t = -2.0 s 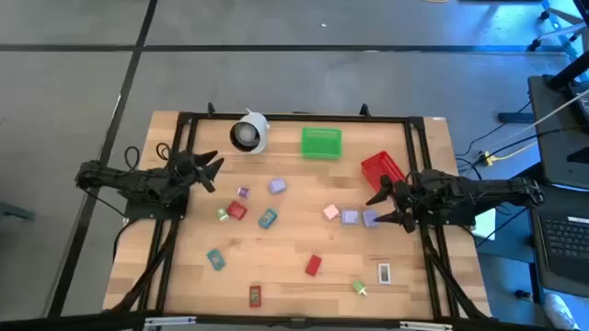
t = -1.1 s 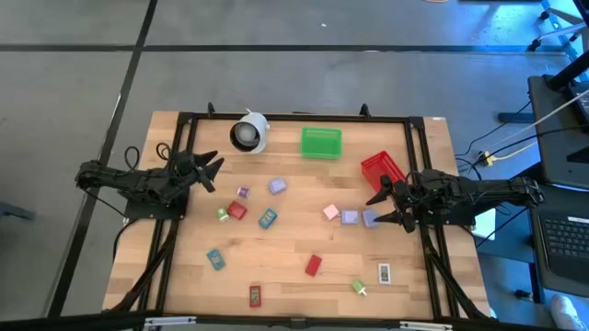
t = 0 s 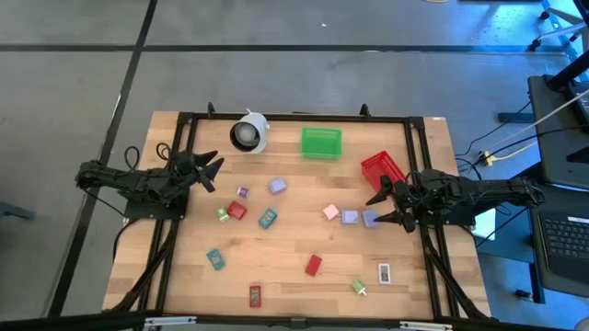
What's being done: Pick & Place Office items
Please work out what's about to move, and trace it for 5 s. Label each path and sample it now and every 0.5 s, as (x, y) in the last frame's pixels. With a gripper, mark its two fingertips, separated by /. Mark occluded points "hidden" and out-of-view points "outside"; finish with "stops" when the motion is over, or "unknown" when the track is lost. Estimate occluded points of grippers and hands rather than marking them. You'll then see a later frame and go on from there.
robot's left gripper: (219, 152)/(225, 159) (219, 152)/(225, 159) (218, 152)/(224, 158) (219, 153)/(225, 159) (214, 146)/(219, 151) (213, 141)/(220, 146) (217, 136)/(226, 143) (214, 134)/(223, 139) (221, 140)/(228, 144) (231, 148)/(237, 150) (235, 152)/(241, 154)
robot's right gripper: (373, 220)/(366, 206) (366, 202)/(365, 187) (371, 162)/(378, 156) (375, 157)/(382, 153) (376, 154)/(382, 152) (384, 142)/(390, 137) (358, 143)/(371, 138) (356, 180)/(371, 176) (362, 199)/(378, 194) (366, 217)/(382, 213) (363, 220)/(378, 216)

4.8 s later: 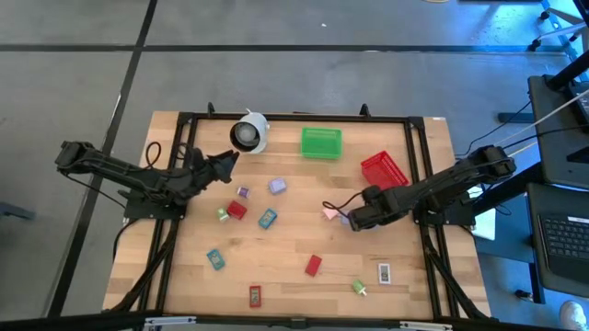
robot's left gripper: (234, 151)/(240, 153) (230, 144)/(238, 147) (225, 136)/(235, 140) (222, 134)/(232, 139) (225, 136)/(235, 140) (230, 139)/(239, 144) stops
robot's right gripper: (365, 219)/(380, 215) (360, 220)/(374, 218) (362, 220)/(372, 218) (347, 197)/(357, 195) (332, 147)/(342, 143) (324, 137)/(333, 131) (317, 135)/(327, 130) (318, 139)/(327, 135) (317, 141)/(327, 137) stops

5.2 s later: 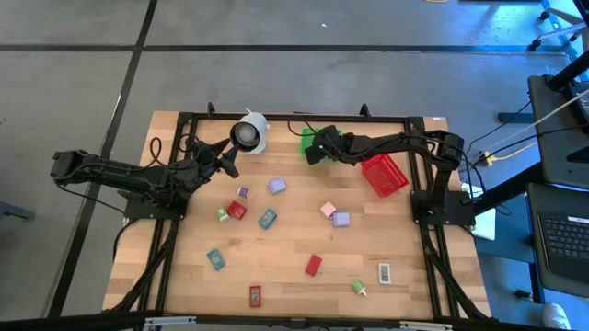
pink charger block: (328, 209) (328, 209) (328, 209) hidden hidden hidden hidden hidden (282, 136) (301, 129) hidden
robot's right gripper: (317, 147)/(327, 143) (315, 147)/(328, 142) (311, 165)/(323, 159) (312, 201)/(323, 190) (318, 210)/(332, 197) (321, 212)/(333, 201) (321, 209)/(329, 203) (290, 153)/(298, 145) (273, 142)/(280, 131) (294, 129)/(303, 120) (318, 131)/(328, 127)

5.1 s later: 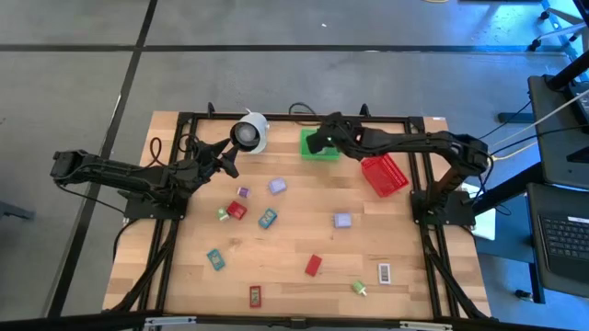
robot's right gripper: (320, 130)/(330, 126) (319, 137)/(328, 134) (314, 142)/(325, 138) (303, 145)/(316, 139) (332, 190)/(337, 176) (347, 225)/(342, 210) (340, 229)/(336, 213) (340, 228)/(340, 213) (336, 223)/(339, 213) (302, 150)/(310, 141) (278, 128)/(285, 115)

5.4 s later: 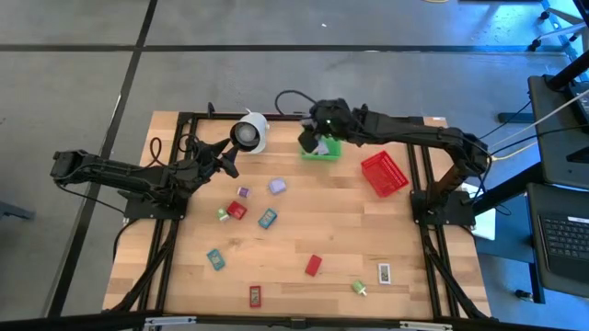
lavender charger block: (308, 120) hidden hidden hidden (329, 143) stops
robot's left gripper: (230, 139)/(239, 144) (230, 139)/(239, 144) (230, 139)/(239, 144) (230, 139)/(239, 144) (230, 139)/(239, 144) (230, 139)/(239, 144) (230, 139)/(239, 144) (230, 139)/(239, 144) (230, 139)/(239, 144) (230, 139)/(239, 144) (241, 148)/(248, 155)
robot's right gripper: (305, 126)/(314, 118) (328, 136)/(337, 133) (323, 139)/(332, 136) (321, 143)/(332, 139) (313, 134)/(327, 127) (290, 157)/(295, 143) (271, 192)/(270, 174) (302, 206)/(311, 195) (354, 249)/(370, 240) (369, 276)/(387, 268) (371, 277)/(390, 275)

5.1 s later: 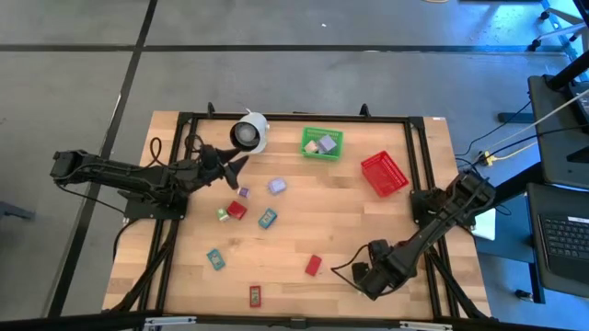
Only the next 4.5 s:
small white box: hidden hidden hidden hidden (342, 213) (340, 190) (337, 162) hidden hidden hidden
robot's left gripper: (242, 150)/(249, 157) (243, 151)/(249, 158) (243, 151)/(249, 158) (243, 151)/(249, 158) (243, 151)/(249, 158) (244, 152)/(250, 159) (236, 144)/(244, 149) (231, 139)/(240, 145) stops
robot's right gripper: (369, 275)/(388, 273) (368, 271)/(385, 269) (370, 271)/(380, 269) (364, 267)/(372, 266) (339, 223)/(345, 222) (328, 188)/(335, 185) (330, 160)/(336, 156) (349, 148)/(357, 146) (369, 144)/(377, 142) (382, 159)/(390, 158)

